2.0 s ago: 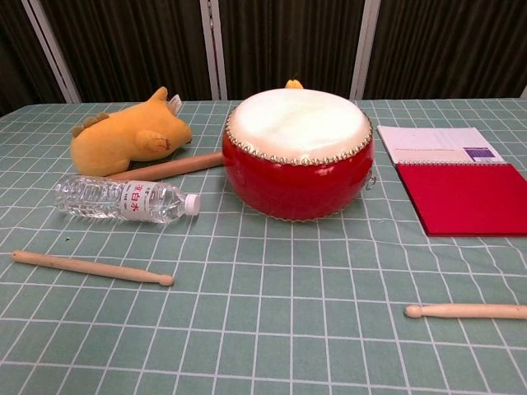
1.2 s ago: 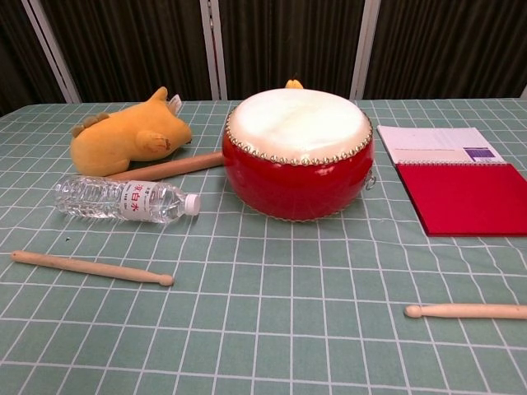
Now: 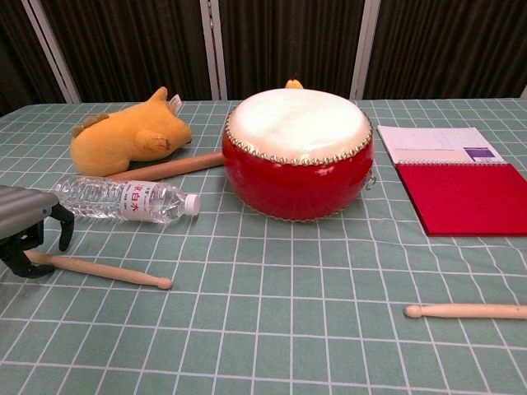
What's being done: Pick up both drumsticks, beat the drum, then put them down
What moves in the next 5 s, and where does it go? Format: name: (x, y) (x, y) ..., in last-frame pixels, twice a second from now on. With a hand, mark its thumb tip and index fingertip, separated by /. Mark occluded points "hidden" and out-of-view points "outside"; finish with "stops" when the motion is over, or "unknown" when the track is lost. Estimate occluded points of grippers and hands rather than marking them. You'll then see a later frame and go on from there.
wooden drumstick: (92, 268) (98, 268) (71, 184) (48, 151) (43, 144) (43, 147) (43, 147) (43, 146) (48, 128) (70, 82) (103, 26)
wooden drumstick: (497, 311) (497, 311) (497, 311) (497, 311) (497, 311) (497, 311) (500, 310) (499, 305) (504, 236) (508, 118) (476, 60)
left robot hand: (53, 268)/(63, 249) (59, 272)/(62, 257) (16, 190)/(14, 174) outside outside outside outside outside outside outside (78, 11)/(72, 0)
right robot hand: outside outside outside outside (525, 309)/(525, 272) outside outside outside outside outside (517, 49)/(522, 32)

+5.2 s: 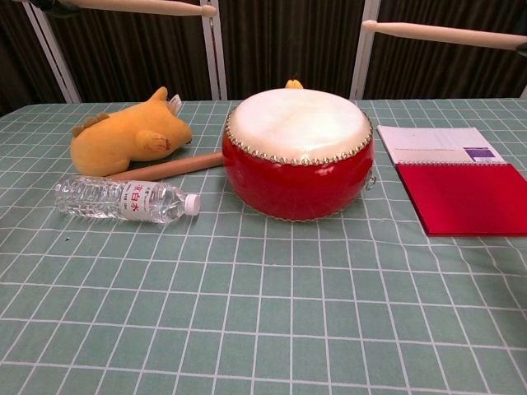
wooden drumstick: (117, 3) (120, 2) (109, 14) (128, 10) (182, 21) (201, 68) (203, 84) hidden hidden hidden hidden
wooden drumstick: (463, 36) (427, 40) (418, 86) (443, 75) (474, 48) (499, 54) (512, 57) (475, 19) (420, 59) (406, 88) (447, 53)
left robot hand: (78, 11)/(72, 0) (84, 6)/(80, 0) (76, 19)/(69, 8) (95, 19)/(90, 6) (148, 30)/(146, 15) (168, 77)/(168, 60) (169, 93)/(168, 76) outside outside outside outside
right robot hand: (517, 49)/(522, 32) (472, 51)/(476, 35) (457, 96)/(458, 80) (489, 79)/(489, 63) outside outside outside (508, 11)/(511, 0) (466, 65)/(470, 52) (448, 93)/(450, 76) (500, 58)/(503, 40)

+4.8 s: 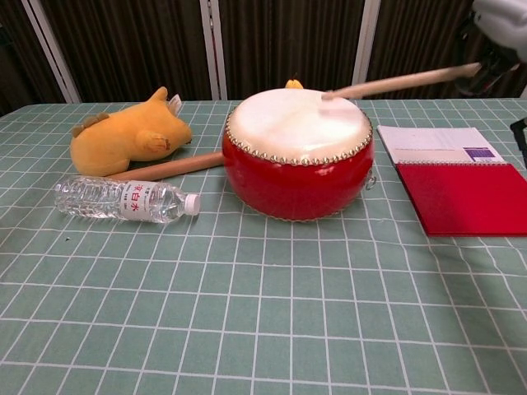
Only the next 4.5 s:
wooden drumstick: hidden hidden (223, 78) (207, 103) (200, 101) (157, 184) (159, 233) (166, 247) (162, 261) (162, 258)
wooden drumstick: (413, 80) (478, 44) (516, 52) (525, 66) (525, 118) (523, 233) (524, 267) (525, 278) (525, 301) (525, 307)
left robot hand: outside outside (193, 82)/(194, 66) (172, 107)/(177, 91) (162, 108)/(163, 89) (119, 193)/(120, 176) (127, 242)/(126, 226) (127, 251)/(132, 234) (82, 231)/(104, 200) (40, 206)/(75, 138)
right robot hand: (457, 86)/(458, 67) (518, 46)/(522, 29) outside outside outside outside outside outside outside outside

